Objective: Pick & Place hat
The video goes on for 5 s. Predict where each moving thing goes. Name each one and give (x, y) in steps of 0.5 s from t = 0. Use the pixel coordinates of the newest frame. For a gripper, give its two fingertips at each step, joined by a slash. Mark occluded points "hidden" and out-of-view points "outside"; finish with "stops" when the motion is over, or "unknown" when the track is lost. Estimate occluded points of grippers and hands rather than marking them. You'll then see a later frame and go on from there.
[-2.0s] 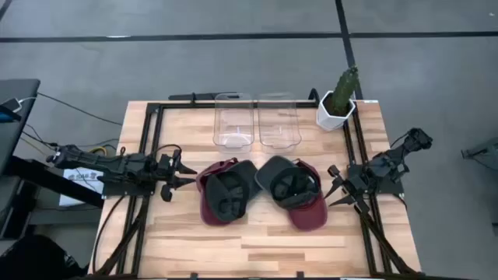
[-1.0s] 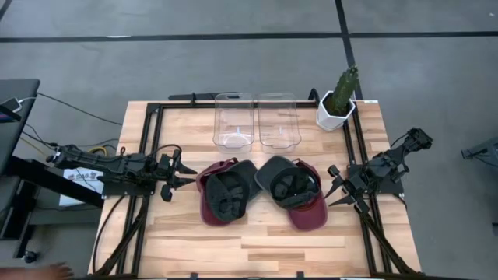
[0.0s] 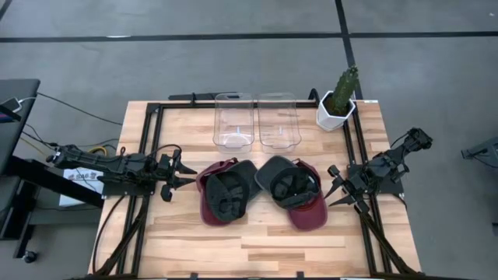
robot's right gripper: (328, 206)/(324, 200) (328, 206)/(324, 200) (328, 206)/(324, 200) (328, 206)/(324, 200) (328, 206)/(324, 200) (328, 206)/(324, 200) (342, 196)/(338, 189) (356, 183)/(352, 175) (325, 176)/(323, 168) (304, 178)/(304, 170) (301, 182)/(301, 174)

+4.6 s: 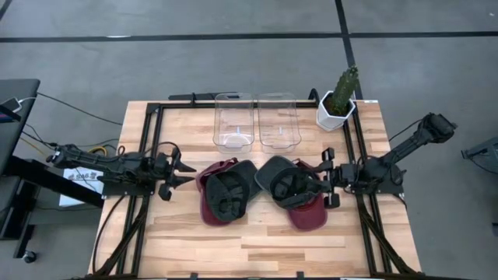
dark grey baseball cap: (287, 183) (287, 183) (287, 183) (287, 183) (287, 183) (287, 183) (287, 183) (287, 183) (285, 181) (281, 177) (277, 175)
robot's left gripper: (196, 171)/(195, 178) (202, 178)/(199, 184) (222, 183)/(220, 190) (225, 184)/(224, 190) (226, 181)/(224, 187) (226, 181)/(225, 187) (226, 181)/(225, 187) (226, 181)/(224, 187) (226, 181)/(224, 187) (226, 181)/(225, 187) (227, 175)/(226, 181)
robot's right gripper: (304, 178)/(303, 171) (299, 184)/(298, 177) (299, 187)/(299, 180) (310, 181)/(311, 175) (304, 171)/(306, 165) (296, 172)/(298, 166) (296, 170)/(298, 164) (296, 172)/(298, 168) (297, 169)/(297, 169) (293, 162)/(293, 162) (290, 163)/(290, 163)

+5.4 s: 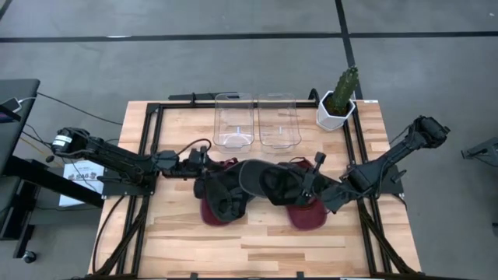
dark grey baseball cap: (273, 182) (273, 180) (272, 181) (272, 181) (272, 182) (268, 184) (258, 180) (247, 172) (242, 170) (248, 182) (256, 177)
robot's left gripper: (227, 167)/(227, 173) (233, 165)/(233, 171) (244, 165)/(244, 171) (252, 166)/(253, 172) (253, 169)/(253, 169) (249, 172)/(249, 173) (237, 172)/(237, 173) (225, 169)/(225, 170) (216, 173)/(217, 174) (218, 186)/(218, 187) (229, 175)/(229, 176)
robot's right gripper: (288, 168)/(288, 168) (288, 168)/(288, 168) (287, 169)/(287, 169) (287, 169)/(287, 169) (286, 170)/(287, 170) (286, 171)/(287, 167) (285, 174)/(288, 164) (284, 173)/(288, 163) (283, 162)/(288, 153) (287, 138)/(294, 132) (287, 140)/(294, 134)

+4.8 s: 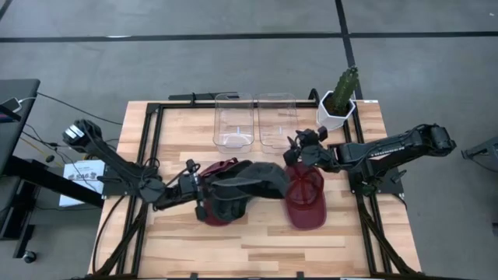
dark grey baseball cap: (252, 181) (262, 171) (268, 166) (267, 166) (267, 166) (263, 184) (251, 171) (244, 164) (246, 166) (251, 166) (264, 164)
robot's left gripper: (225, 180)/(225, 181) (236, 168)/(237, 169) (247, 165)/(247, 166) (249, 167)/(249, 168) (248, 167)/(248, 168) (243, 177)/(243, 178) (227, 166)/(227, 166) (223, 162)/(224, 163) (224, 166)/(225, 167) (229, 162)/(229, 163) (239, 162)/(240, 163)
robot's right gripper: (287, 138)/(295, 132) (285, 141)/(292, 136) (282, 140)/(289, 135) (278, 138)/(285, 134) (284, 133)/(292, 129) (301, 128)/(309, 125) (299, 130)/(307, 127) (279, 152)/(285, 145) (273, 182)/(274, 172) (268, 159)/(273, 150) (276, 150)/(284, 143)

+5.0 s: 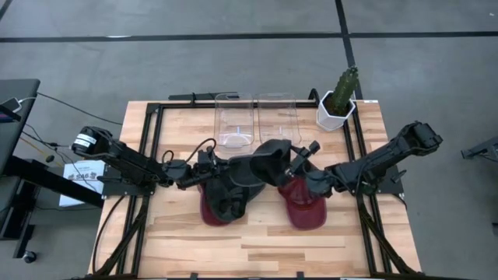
dark grey baseball cap: (264, 164) (263, 164) (263, 164) (262, 165) (261, 166) (261, 164) (257, 159) (251, 152) (251, 156) (251, 159) (250, 167)
robot's left gripper: (239, 162)/(240, 163) (239, 162)/(240, 163) (239, 162)/(239, 163) (239, 162)/(239, 163) (239, 162)/(239, 163) (239, 161)/(239, 162) (235, 153)/(236, 154) (234, 152)/(235, 153) (234, 155)/(235, 156) (231, 161)/(232, 162) (231, 163)/(231, 165)
robot's right gripper: (276, 150)/(284, 143) (275, 154)/(282, 146) (277, 152)/(284, 144) (277, 163)/(283, 154) (278, 166)/(284, 158) (280, 175)/(285, 166) (280, 176)/(285, 168) (276, 186)/(279, 176) (277, 182)/(281, 174) (280, 169)/(283, 163) (278, 176)/(280, 169)

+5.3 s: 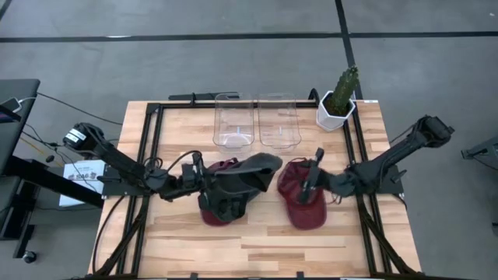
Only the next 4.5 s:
dark grey baseball cap: (249, 174) (251, 187) (253, 187) stops
robot's right gripper: (286, 169)/(288, 162) (296, 164)/(297, 157) (295, 169)/(295, 160) (286, 176)/(286, 161) (280, 178)/(281, 163) (286, 179)/(286, 164) (288, 181)/(288, 166) (282, 181)/(283, 166) (279, 180)/(280, 165) (278, 176)/(278, 170)

